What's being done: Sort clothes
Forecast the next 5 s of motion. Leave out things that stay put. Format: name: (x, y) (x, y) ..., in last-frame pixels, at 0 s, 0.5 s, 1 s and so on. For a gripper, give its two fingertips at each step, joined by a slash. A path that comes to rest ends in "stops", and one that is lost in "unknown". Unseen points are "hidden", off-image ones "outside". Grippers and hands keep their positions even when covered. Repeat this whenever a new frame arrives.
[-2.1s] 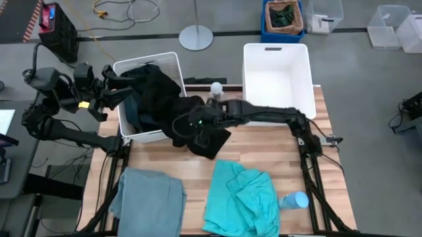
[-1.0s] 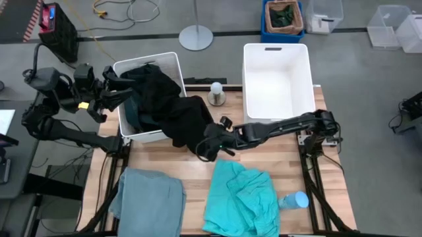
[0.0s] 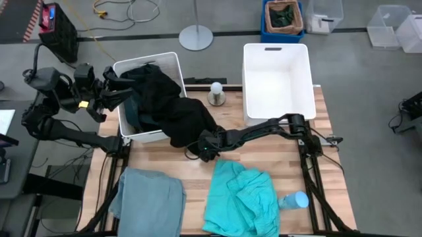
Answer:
robot's left gripper: (137, 83)/(134, 91) (137, 83)/(134, 91) (137, 83)/(134, 91) (137, 83)/(134, 91) (135, 80)/(132, 88) (131, 76)/(128, 84) (131, 76)/(129, 85) stops
robot's right gripper: (203, 148)/(208, 140) (204, 147)/(204, 146) (199, 138)/(199, 138) (196, 111)/(196, 111) (187, 73)/(187, 73) (160, 68)/(160, 68) (158, 98)/(159, 97) (156, 111)/(161, 101) (172, 108)/(176, 95) (180, 130)/(183, 119) (186, 136)/(191, 126)

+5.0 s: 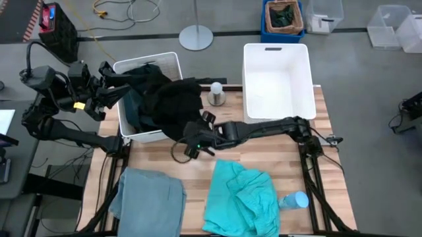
black garment: (174, 109) (174, 109) (174, 109) (172, 106) (171, 105) (171, 115) (168, 105) (166, 97) (165, 107) stops
robot's left gripper: (133, 78)/(131, 87) (133, 78)/(131, 87) (133, 78)/(131, 87) (133, 78)/(131, 87) (133, 78)/(131, 87) (133, 78)/(131, 87) (133, 78)/(131, 87) (136, 79)/(134, 88) (139, 80)/(137, 89) stops
robot's right gripper: (186, 136)/(191, 126) (189, 145)/(195, 137) (189, 137)/(196, 132) (188, 128)/(196, 125) (184, 128)/(185, 128) (168, 131)/(168, 131) (166, 81)/(166, 81) (155, 94)/(155, 93) (149, 103)/(149, 103) (149, 100)/(149, 100) (154, 110)/(158, 102)

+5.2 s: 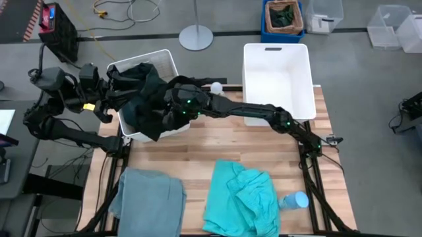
robot's left gripper: (141, 82)/(139, 91) (141, 82)/(140, 90) (141, 82)/(140, 91) (141, 82)/(139, 91) (141, 82)/(139, 91) (142, 83)/(140, 91) (142, 83)/(140, 92) (142, 83)/(140, 92) (142, 83)/(140, 92) (146, 89)/(144, 97) (166, 134)/(166, 142)
robot's right gripper: (153, 111)/(158, 99) (170, 112)/(175, 99) (168, 101)/(175, 88) (195, 99)/(195, 98) (170, 115)/(170, 115) (167, 121)/(167, 121) (166, 124)/(166, 124) (160, 123)/(160, 121) (163, 119)/(163, 115) (167, 103)/(171, 91) (207, 81)/(212, 70)

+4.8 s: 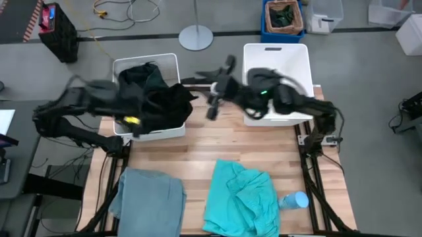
light blue jeans: (149, 203) (149, 203) (149, 203) (149, 203) (148, 205) (147, 206) (152, 206) (176, 185) (210, 148) (242, 107) (265, 72)
robot's left gripper: (163, 107)/(163, 115) (158, 159)/(157, 167) (150, 172)/(149, 185) (148, 176)/(148, 190) (145, 183)/(146, 196) (145, 187)/(145, 198) (147, 188)/(147, 191) (167, 181)/(167, 184) (179, 138)/(178, 140) (213, 96)/(214, 99) (248, 71)/(249, 72)
robot's right gripper: (190, 86)/(195, 74) (219, 83)/(224, 72) (224, 92)/(229, 80) (225, 96)/(229, 84) (225, 99)/(229, 87) (225, 100)/(229, 89) (226, 100)/(230, 88) (237, 89)/(242, 77) (240, 87)/(245, 74) (256, 76)/(262, 61) (258, 79)/(265, 64)

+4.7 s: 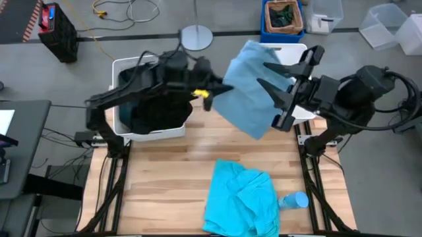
black garment: (164, 108) (170, 107) (173, 105) (176, 103) (178, 101) stops
white perforated basket: (148, 97) (154, 95) (156, 95) (158, 94) stops
light blue jeans: (254, 90) (273, 60) (273, 71) (272, 83) (272, 92) stops
robot's left gripper: (228, 85)/(229, 87) (257, 59)/(257, 61) (263, 59)/(264, 59) (267, 65)/(268, 65) (266, 65)/(270, 65) (267, 58)/(269, 61) (244, 61)/(245, 67) (207, 65)/(207, 68) (194, 83)/(194, 83) (188, 109)/(188, 109) (182, 121)/(182, 121)
robot's right gripper: (259, 78)/(266, 63) (258, 80)/(265, 64) (256, 83)/(262, 68) (254, 86)/(259, 71) (253, 87)/(259, 72) (254, 89)/(259, 74) (254, 100)/(258, 84) (242, 130)/(243, 116) (220, 153)/(221, 141) (228, 175)/(228, 166) (228, 196)/(227, 186)

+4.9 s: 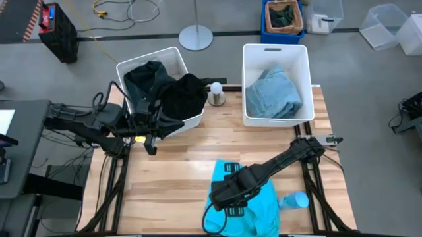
turquoise garment: (241, 200) (241, 200) (242, 200) (242, 199) (240, 198) (237, 199) (227, 195) (223, 171) (239, 135) (261, 101) (284, 66)
robot's left gripper: (183, 121)/(183, 121) (177, 124)/(177, 124) (177, 130)/(177, 130) (177, 133)/(177, 133) (177, 133)/(177, 133) (177, 133)/(177, 133) (177, 133)/(177, 133) (177, 131)/(177, 131) (177, 127)/(177, 127) (181, 123)/(181, 123) (187, 120)/(187, 120)
robot's right gripper: (229, 194)/(229, 185) (230, 203)/(231, 194) (231, 205)/(233, 196) (231, 200)/(234, 192) (229, 197)/(232, 191) (228, 197)/(228, 197) (222, 191)/(222, 191) (226, 165)/(226, 165) (249, 116)/(249, 116) (273, 70)/(273, 70) (306, 33)/(306, 33)

